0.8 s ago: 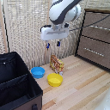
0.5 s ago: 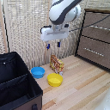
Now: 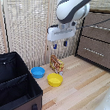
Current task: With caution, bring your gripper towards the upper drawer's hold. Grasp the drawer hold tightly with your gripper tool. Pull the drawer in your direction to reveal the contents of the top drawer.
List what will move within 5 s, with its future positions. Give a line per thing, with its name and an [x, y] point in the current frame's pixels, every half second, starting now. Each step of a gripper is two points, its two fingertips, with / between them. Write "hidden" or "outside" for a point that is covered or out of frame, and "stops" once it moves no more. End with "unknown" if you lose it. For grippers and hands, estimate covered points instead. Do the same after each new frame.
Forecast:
gripper: [65, 46]/[56, 48] [69, 41]/[60, 45] [69, 39]/[61, 43] [70, 39]/[63, 45] [70, 40]/[63, 46] [68, 36]/[62, 43] [69, 31]/[63, 39] [73, 29]/[68, 38] [79, 25]/[75, 35] [88, 24]/[85, 34] [93, 24]/[89, 34]

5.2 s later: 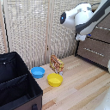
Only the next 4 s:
brown fabric drawer with metal handle: [99, 27] [99, 27] [99, 27] [99, 27] [99, 27] [97, 29] [95, 32] [94, 33] [93, 34]
gripper: [94, 24]/[90, 34] [100, 23]/[96, 33] [107, 22]/[103, 32] [107, 25]/[104, 32] [106, 28]/[105, 30] [99, 30]/[98, 32] [90, 33]/[90, 35] [85, 36]/[85, 37] [86, 33]/[84, 38]

